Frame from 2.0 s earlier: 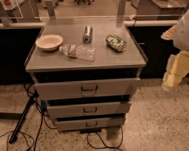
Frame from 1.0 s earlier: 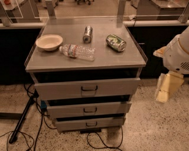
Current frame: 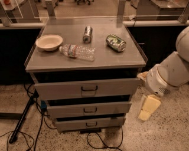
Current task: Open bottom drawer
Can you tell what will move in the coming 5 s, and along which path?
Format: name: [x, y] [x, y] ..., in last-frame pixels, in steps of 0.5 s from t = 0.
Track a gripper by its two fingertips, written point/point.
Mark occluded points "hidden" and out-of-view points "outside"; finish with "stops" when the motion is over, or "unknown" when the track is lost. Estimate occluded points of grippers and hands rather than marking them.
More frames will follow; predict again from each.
robot gripper with yellow fingers: [137, 76]/[141, 121] [134, 81]/[138, 125] [131, 86]/[135, 129] [122, 98]/[125, 142] [118, 103]/[120, 145] [115, 107]/[118, 147] [113, 111]/[116, 149] [113, 112]/[116, 150] [112, 115]/[115, 150] [111, 117]/[113, 150] [111, 119]/[113, 150]

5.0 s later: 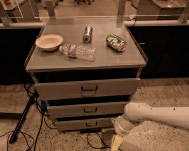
robot gripper with yellow fingers: [111, 119]/[113, 150] [108, 121]/[107, 150] [107, 121]/[106, 150] [105, 124]/[103, 150] [102, 125]/[100, 150] [100, 125]/[98, 150] [99, 126]/[97, 150] [96, 126]/[94, 150] [93, 125]/[91, 150] [93, 125]/[91, 149] [92, 124]/[90, 148]

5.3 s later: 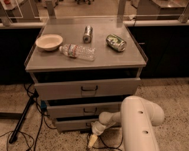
gray drawer with black handle: [90, 123] [90, 123] [90, 123] [90, 124] [91, 125] [91, 126] [91, 128] [91, 129] [91, 132] [91, 133] [92, 133]
robot gripper with yellow fingers: [91, 124]/[89, 147] [91, 124]/[89, 148] [91, 124]/[89, 149] [92, 125]/[90, 150] [92, 127]/[91, 150] [93, 128]/[92, 150] [93, 131]/[94, 150] [94, 135]/[95, 150] [95, 140]/[98, 150] [98, 145]/[102, 150] [98, 146]/[103, 150]

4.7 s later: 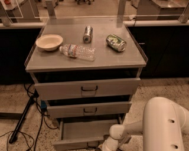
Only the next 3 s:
gray drawer with black handle: [92, 133] [92, 133] [92, 133] [92, 134] [92, 135] [92, 136] [92, 138]
robot gripper with yellow fingers: [99, 146]/[103, 150] [97, 145]/[101, 150] [94, 142]/[97, 150] [93, 144]/[96, 150] [93, 147]/[95, 150] [95, 148]/[98, 150] [102, 150]/[107, 150]

